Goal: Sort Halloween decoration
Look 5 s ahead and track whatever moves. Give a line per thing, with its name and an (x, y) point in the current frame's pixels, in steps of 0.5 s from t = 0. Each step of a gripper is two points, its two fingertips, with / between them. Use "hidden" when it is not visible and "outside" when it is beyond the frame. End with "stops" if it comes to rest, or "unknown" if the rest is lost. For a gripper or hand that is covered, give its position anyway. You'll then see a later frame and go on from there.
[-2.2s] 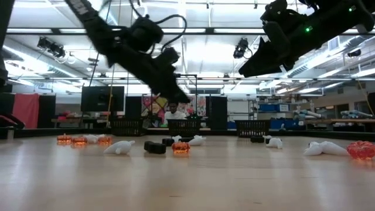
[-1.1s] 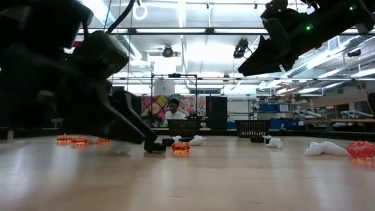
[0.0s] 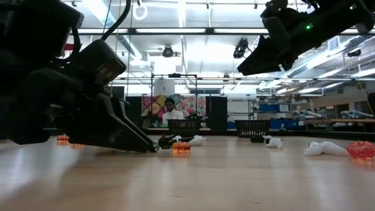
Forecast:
black cat figurine: (150, 147) (168, 142) (172, 145) stops
robot's left gripper: (142, 163)/(139, 166) (156, 144)/(155, 146) (172, 120)/(172, 121) (203, 95)/(204, 95) (229, 74)/(232, 73) (247, 86)/(249, 85) (256, 97)/(259, 96) (253, 117)/(256, 116) (255, 115)/(258, 114) (255, 113)/(264, 110) (259, 113)/(267, 113)
robot's right gripper: (239, 70)/(243, 73) (238, 70)/(243, 73) (239, 70)/(243, 73) (257, 58)/(262, 61) (271, 39)/(276, 43) (279, 29)/(285, 33) stops

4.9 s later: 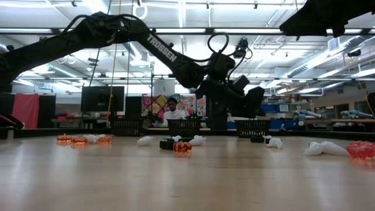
translucent orange pumpkin: (182, 148) (182, 148) (182, 148) (182, 148) (182, 148) (182, 148) (182, 148) (183, 148) (185, 148) (190, 147) (195, 147)
robot's left gripper: (257, 115)/(266, 114) (264, 103)/(272, 108) (262, 99)/(266, 109) (265, 90)/(275, 93) (258, 73)/(264, 78) (239, 79)/(241, 90) (188, 73)/(187, 76) (189, 107)/(176, 109) (193, 143)/(181, 151) (188, 148)/(181, 150) (202, 137)/(198, 137)
robot's right gripper: (280, 29)/(285, 34) (280, 30)/(285, 34) (280, 30)/(285, 34) (280, 29)/(285, 33) (295, 8)/(299, 14) (295, 7)/(299, 14) (293, 8)/(297, 15) (290, 11)/(294, 18) (289, 11)/(293, 18) (289, 11)/(293, 18) (274, 27)/(276, 34)

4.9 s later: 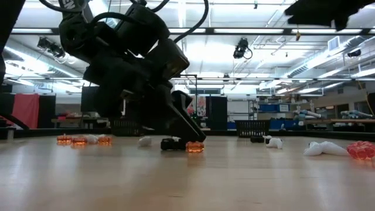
robot's left gripper: (201, 137)/(197, 138) (201, 137)/(194, 140) (203, 139)/(190, 146) (203, 160)/(194, 165) (205, 156)/(201, 159) (209, 130)/(207, 131) (228, 112)/(224, 111) (230, 152)/(224, 154) (225, 157)/(224, 157) (226, 145)/(226, 145) (230, 97)/(230, 97)
robot's right gripper: (283, 16)/(286, 24) (252, 59)/(253, 66) (245, 59)/(247, 66) (245, 58)/(247, 65) (245, 58)/(247, 64) (245, 58)/(247, 65) (245, 58)/(247, 65) (245, 57)/(247, 64) (245, 57)/(247, 64) (246, 60)/(247, 67) (247, 66)/(246, 74)

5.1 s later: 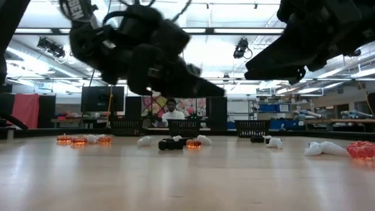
robot's left gripper: (221, 92)/(221, 92) (175, 68)/(175, 67) (156, 62)/(156, 62) (151, 55)/(151, 55) (146, 63)/(146, 63) (127, 83)/(127, 83) (115, 73)/(115, 73) (109, 73)/(109, 73) (105, 82)/(105, 82) stops
robot's right gripper: (247, 68)/(246, 77) (201, 110)/(205, 109) (179, 147)/(184, 144) (190, 151)/(192, 150) (191, 144)/(192, 143) (161, 117)/(164, 118) (139, 83)/(142, 86) (124, 78)/(128, 81) (117, 98)/(122, 100) (126, 109)/(132, 110) (122, 107)/(129, 109)

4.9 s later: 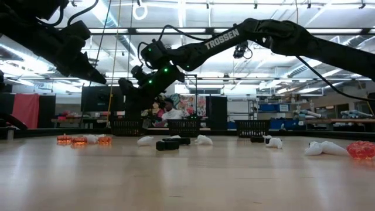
robot's left gripper: (105, 81)/(105, 81) (103, 84)/(103, 84) (100, 87)/(100, 87) (98, 89)/(98, 89) (101, 84)/(101, 84) (113, 72)/(113, 72) (117, 86)/(117, 86) stops
robot's right gripper: (123, 108)/(130, 110) (126, 89)/(133, 91) (133, 93)/(139, 92) (158, 94)/(162, 91) (187, 97)/(192, 95) (201, 120)/(206, 121) (198, 144)/(205, 141) (199, 146)/(202, 145) (209, 143)/(211, 142) (218, 134)/(219, 133) (217, 126)/(218, 125)

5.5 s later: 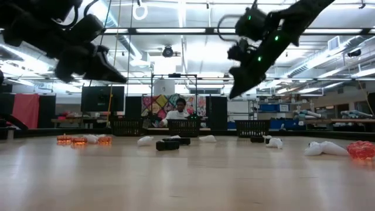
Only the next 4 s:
robot's left gripper: (125, 81)/(125, 81) (137, 69)/(137, 69) (138, 84)/(138, 84) (143, 83)/(143, 83) (144, 82)/(144, 82) (142, 88)/(142, 88) stops
robot's right gripper: (230, 98)/(232, 98) (242, 113)/(245, 112) (227, 100)/(229, 100) (245, 110)/(245, 112) (263, 132)/(261, 131) (268, 140)/(268, 140) (269, 138)/(269, 138) (266, 135)/(266, 135) (259, 131)/(259, 131)

